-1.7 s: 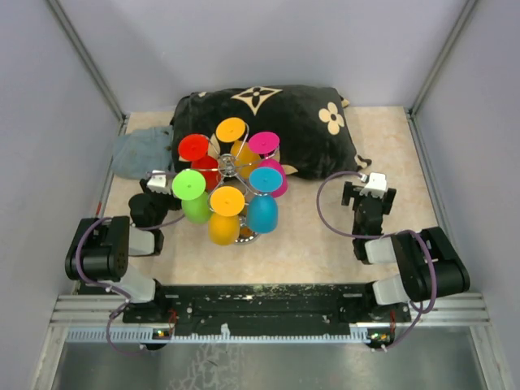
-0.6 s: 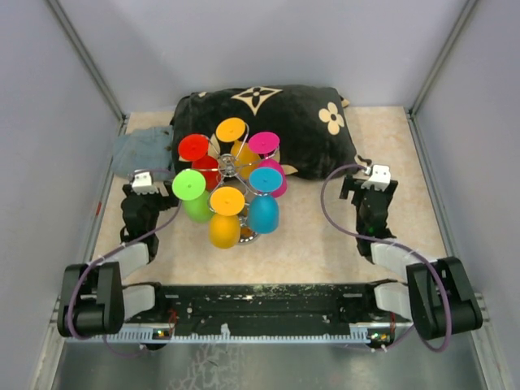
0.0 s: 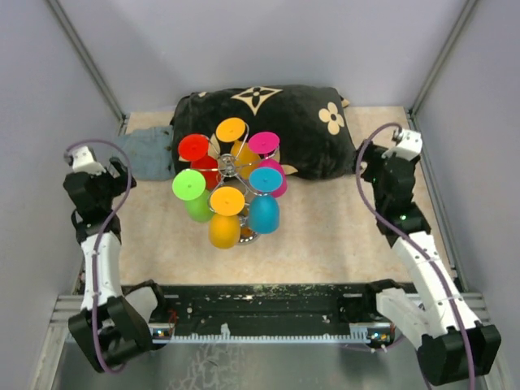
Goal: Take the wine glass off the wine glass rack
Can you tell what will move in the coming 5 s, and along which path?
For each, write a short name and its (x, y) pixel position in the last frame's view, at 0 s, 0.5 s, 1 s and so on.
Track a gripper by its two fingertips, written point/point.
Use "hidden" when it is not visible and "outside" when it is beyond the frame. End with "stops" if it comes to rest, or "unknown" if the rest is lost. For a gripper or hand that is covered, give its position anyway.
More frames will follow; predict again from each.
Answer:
robot's left gripper: (101, 179)/(128, 168) (122, 180)/(145, 168) (135, 183)/(152, 167) (137, 181)/(153, 165) (140, 183)/(155, 167) (139, 184)/(155, 168) (140, 185)/(157, 170) stops
robot's right gripper: (356, 151)/(387, 160) (334, 166)/(356, 178) (316, 172)/(324, 188) (286, 171)/(290, 182) (285, 168)/(288, 177) (276, 171)/(278, 176) (277, 174)/(277, 174) (281, 173)/(281, 173) (276, 177)/(276, 177) (274, 179)/(274, 179) (269, 174)/(269, 174)

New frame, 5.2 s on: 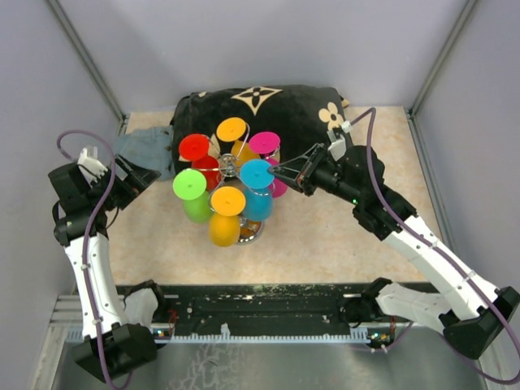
blue wine glass: (257, 191) (262, 189) (274, 188) (292, 177) (311, 145) (274, 107) (242, 84) (229, 78) (218, 79) (204, 84) (190, 89)
robot's left gripper: (143, 188)/(158, 173) (143, 188)/(159, 173) (143, 188)/(159, 173) (138, 185)/(155, 170) (113, 129)/(132, 119) (139, 108)/(139, 99) (178, 97)/(175, 94) (196, 88)/(190, 92) (194, 84)/(187, 92) (183, 95)/(183, 96) (176, 104)/(176, 104)
robot's right gripper: (270, 169)/(270, 169) (274, 167)/(274, 167) (282, 168)/(282, 168) (313, 177)/(313, 177) (355, 144)/(356, 144) (281, 91)/(281, 92) (274, 65)/(274, 66) (269, 68)/(268, 68) (261, 73)/(261, 73) (260, 81)/(260, 81) (253, 94)/(252, 95)

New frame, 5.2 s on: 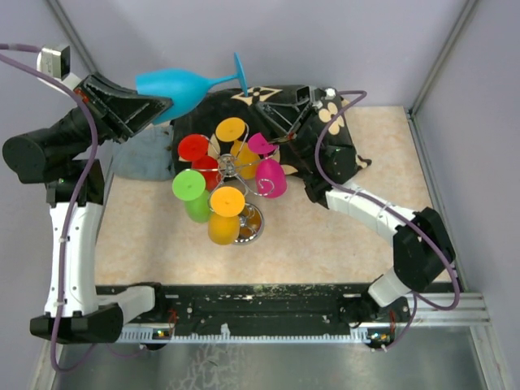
blue wine glass: (185, 90) (164, 73) (116, 97) (106, 162) (136, 198) (140, 197) stops
robot's left gripper: (170, 97)/(170, 97) (157, 84)/(157, 84) (107, 88)/(107, 88) (133, 176)/(133, 176) (151, 197)/(151, 197) (148, 197)/(150, 197) (138, 184)/(156, 183) (128, 174)/(154, 173) (125, 166)/(154, 165) stops
robot's right gripper: (256, 102)/(251, 104) (257, 107)/(247, 110) (281, 119)/(280, 122) (289, 131)/(298, 137) (304, 152)/(316, 159) (302, 152)/(314, 159) (295, 150)/(307, 158) (283, 130)/(293, 140) (283, 122)/(289, 131) (279, 127)/(283, 134) (275, 130)/(279, 137)

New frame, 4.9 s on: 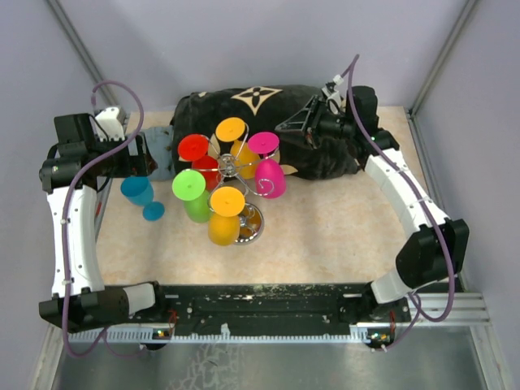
pink wine glass: (268, 166) (268, 166) (268, 166) (268, 166) (265, 163) (266, 161) (270, 159) (274, 160) (270, 166) (263, 166) (259, 155)
robot's right gripper: (276, 129)/(280, 136) (272, 131)/(274, 136) (271, 131)/(273, 134) (270, 133)/(272, 136) (270, 136)/(270, 136) (270, 136)/(270, 136) (277, 131)/(278, 131) (281, 132)/(281, 132) (277, 139)/(277, 140) (266, 141)/(266, 141) (262, 130)/(262, 130)

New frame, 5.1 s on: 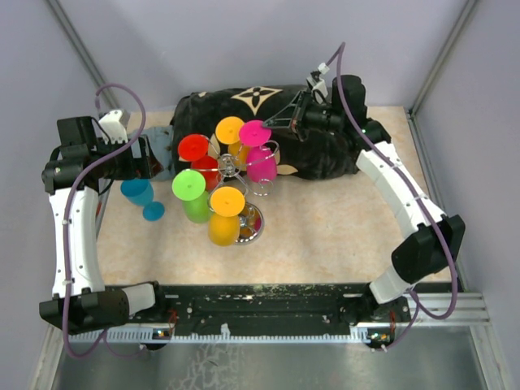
pink wine glass: (258, 152) (285, 132) (303, 79) (273, 81) (246, 79) (228, 79) (183, 63) (111, 60) (81, 148) (90, 187) (92, 212)
robot's left gripper: (135, 168)/(162, 167) (131, 164)/(159, 163) (114, 93)/(144, 94) (175, 85)/(178, 83) (189, 82)/(186, 88) (198, 86)/(193, 95) (187, 93)/(187, 93) (107, 56)/(107, 56) (91, 159)/(91, 159) (100, 190)/(100, 190) (102, 211)/(102, 211)
robot's right gripper: (263, 126)/(263, 126) (295, 108)/(295, 108) (316, 44)/(316, 45) (312, 66)/(311, 66) (287, 59)/(286, 59) (267, 57)/(266, 58) (253, 67)/(253, 67) (301, 72)/(290, 80) (310, 118)/(319, 121) (307, 129)/(319, 134) (309, 119)/(321, 126)

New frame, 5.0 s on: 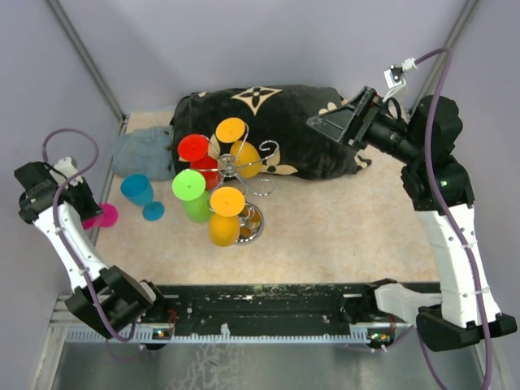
pink wine glass: (92, 212) (102, 217) (113, 216) stops
robot's left gripper: (101, 211)/(101, 211) (110, 211)/(110, 211) (121, 214)/(121, 214) (112, 210)/(125, 207) (83, 176)/(106, 172) (84, 150)/(109, 147) (127, 137)/(138, 129) (166, 149)/(169, 138) (171, 160)/(174, 149) (172, 158)/(174, 147) (178, 152)/(180, 144)
robot's right gripper: (309, 119)/(321, 126) (310, 120)/(322, 126) (311, 123)/(323, 129) (312, 124)/(324, 130) (296, 117)/(309, 127) (273, 81)/(283, 92) (271, 105)/(283, 117) (292, 119)/(306, 126) (298, 160)/(312, 168) (297, 164)/(312, 173) (296, 162)/(311, 172)

